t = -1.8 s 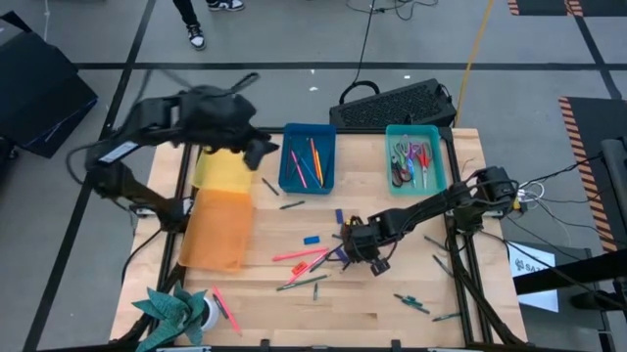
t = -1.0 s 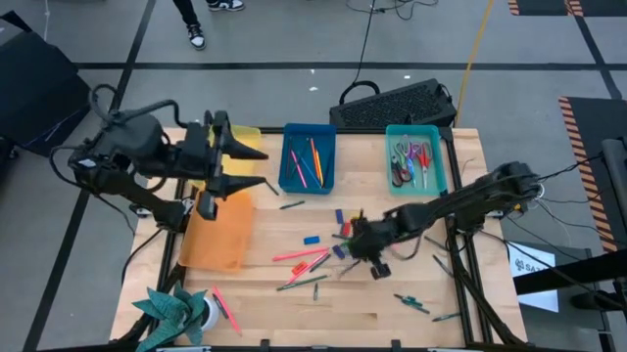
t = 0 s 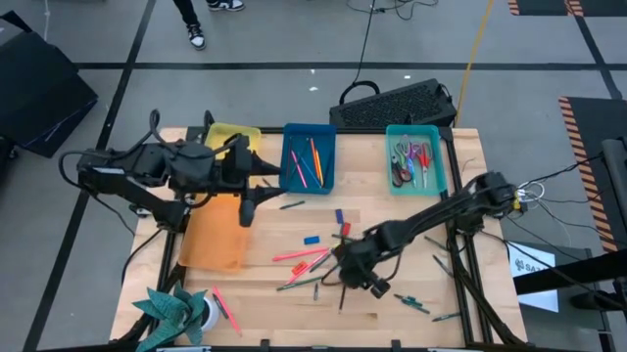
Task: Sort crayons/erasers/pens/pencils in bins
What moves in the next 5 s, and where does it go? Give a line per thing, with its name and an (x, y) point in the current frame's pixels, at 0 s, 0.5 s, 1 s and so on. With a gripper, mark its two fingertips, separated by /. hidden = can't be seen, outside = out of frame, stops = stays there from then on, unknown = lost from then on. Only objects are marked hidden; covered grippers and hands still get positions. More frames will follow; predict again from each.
black pencil: (345, 284) (345, 284) (345, 284) (346, 285) (351, 279) (353, 229) (351, 207) (341, 208) (336, 208) (336, 207) (309, 170)
robot's left gripper: (287, 172)/(289, 189) (286, 180)/(288, 197) (284, 165)/(289, 181) (289, 179)/(293, 195) (293, 182)/(297, 198) (294, 165)/(300, 176) (320, 192)/(323, 200) (329, 204)/(332, 212) (331, 209)/(333, 212) (333, 210)/(333, 210) (317, 173)/(317, 174)
robot's right gripper: (352, 289)/(344, 281) (345, 299)/(338, 294) (347, 298)/(340, 294) (350, 292)/(347, 290) (346, 287)/(345, 286) (341, 231)/(341, 230) (344, 208)/(344, 207) (340, 208)/(339, 207) (339, 208)/(339, 207) (339, 206)/(339, 204) (349, 197)/(351, 181)

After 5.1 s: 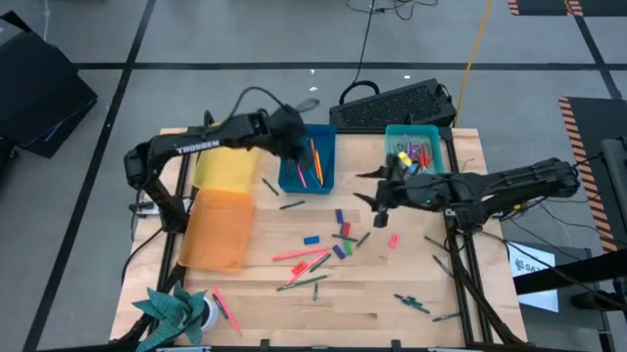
green pencil: (302, 283) (302, 283) (302, 283) (302, 283) (302, 283) (302, 283) (302, 283) (302, 283) (302, 283) (310, 283) (312, 239)
robot's left gripper: (306, 157)/(306, 157) (292, 150)/(293, 151) (297, 167)/(301, 170) (287, 153)/(299, 163) (278, 192)/(284, 206) (269, 217)/(272, 233) (256, 226)/(261, 240) (267, 224)/(271, 238) (270, 224)/(274, 238) (273, 218)/(277, 233) (269, 185)/(277, 196)
robot's right gripper: (353, 191)/(356, 175) (359, 184)/(363, 169) (360, 189)/(364, 174) (350, 218)/(349, 203) (323, 269)/(320, 254) (314, 293)/(312, 280) (318, 278)/(317, 269) (317, 282)/(316, 275) (321, 280)/(320, 276) (323, 279)/(322, 277) (347, 242)/(347, 240)

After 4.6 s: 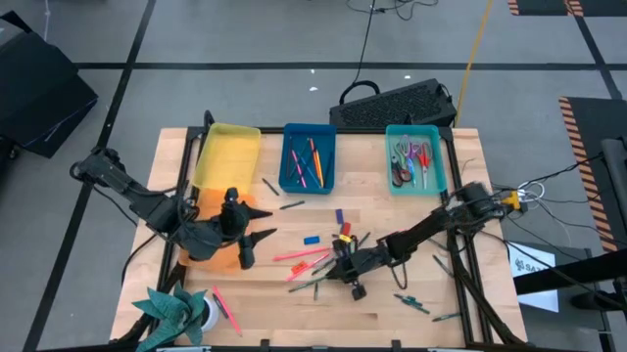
green pencil: (312, 283) (312, 228) (311, 173) (304, 148) (294, 160) stops
pink pencil: (300, 254) (300, 254) (300, 254) (300, 254) (300, 254) (300, 254) (300, 254) (300, 254) (301, 255) (305, 237) (312, 196)
robot's left gripper: (274, 213)/(278, 227) (266, 176)/(273, 186) (248, 154)/(255, 166) (241, 166)/(245, 179) (262, 183)/(263, 197) (291, 213)/(292, 227) (295, 244)/(295, 253) (285, 252)/(286, 261) (277, 256)/(277, 262) (277, 256)/(277, 258) (297, 187)/(298, 188)
robot's right gripper: (326, 278)/(325, 276) (351, 222)/(351, 221) (321, 149)/(323, 148) (308, 161)/(309, 161) (297, 162)/(306, 158) (325, 169)/(333, 159) (348, 219)/(352, 206) (338, 238)/(342, 225) (334, 245)/(338, 233) (342, 234)/(345, 222) (344, 233)/(348, 221)

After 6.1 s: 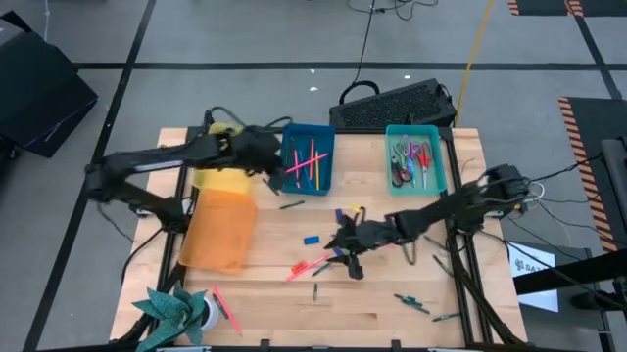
pink pencil: (308, 267) (307, 267) (307, 268) (308, 264) (309, 240) (311, 160) (309, 163) (314, 166) stops
robot's left gripper: (283, 161)/(289, 169) (269, 185)/(272, 195) (271, 191)/(274, 202) (269, 196)/(271, 207) (266, 196)/(269, 206) (249, 203)/(247, 216) (244, 226)/(240, 239) (252, 269)/(243, 283) (271, 292)/(255, 308) (253, 318)/(237, 328) (241, 317)/(229, 324)
robot's right gripper: (325, 261)/(324, 250) (310, 264)/(307, 256) (311, 267)/(309, 261) (314, 265)/(314, 265) (305, 242)/(304, 241) (314, 156)/(315, 156) (308, 163)/(311, 161) (295, 172)/(303, 163) (306, 188)/(314, 176) (305, 197)/(313, 185) (305, 196)/(313, 184)

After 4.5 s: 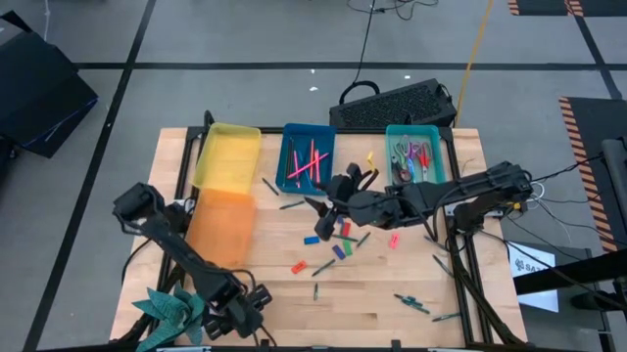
pink pencil: hidden hidden (223, 309) (223, 307) (230, 302) (265, 286) (297, 279) stops
short green crayon: (315, 291) (315, 291) (315, 291) (315, 291) (315, 291) (315, 291) (325, 288) (333, 286) (341, 284) (348, 282) (348, 282)
robot's left gripper: (253, 318)/(237, 328) (241, 317)/(229, 324) (236, 319)/(223, 326) (238, 318)/(229, 324) (242, 318)/(241, 318) (287, 302)/(287, 302) (313, 275)/(312, 276) (309, 287)/(300, 298) (309, 290)/(304, 298) (317, 285)/(314, 293) (316, 281)/(315, 289)
robot's right gripper: (305, 197)/(313, 185) (305, 196)/(313, 184) (305, 195)/(313, 182) (305, 195)/(313, 182) (306, 201)/(313, 188) (327, 212)/(333, 198) (349, 240)/(352, 226) (335, 256)/(338, 242) (329, 256)/(332, 243) stops

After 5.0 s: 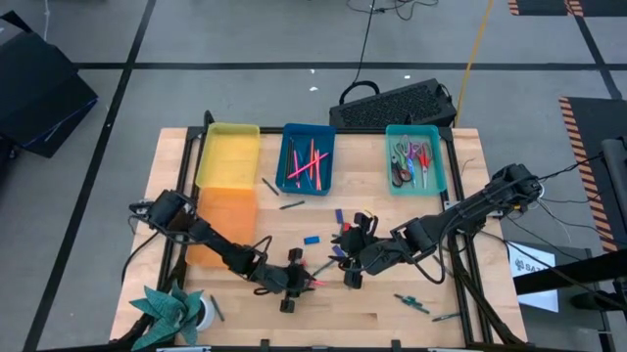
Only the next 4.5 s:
pink pencil: (298, 282) (299, 282) (300, 283) (301, 270) (303, 258) (304, 203) (306, 161) (310, 166) stops
robot's left gripper: (316, 281)/(315, 289) (315, 281)/(315, 289) (316, 284)/(316, 291) (318, 289)/(317, 290) (327, 260)/(327, 261) (322, 158)/(323, 159) (310, 140)/(311, 140) (311, 147)/(318, 152) (300, 203)/(303, 208) (244, 292)/(240, 302)
robot's right gripper: (328, 256)/(331, 243) (328, 256)/(331, 243) (326, 246)/(329, 232) (332, 234)/(335, 220) (336, 230)/(339, 217) (347, 224)/(350, 209) (346, 211)/(350, 197) (345, 202)/(350, 189) (345, 202)/(350, 188) (345, 207)/(350, 193)

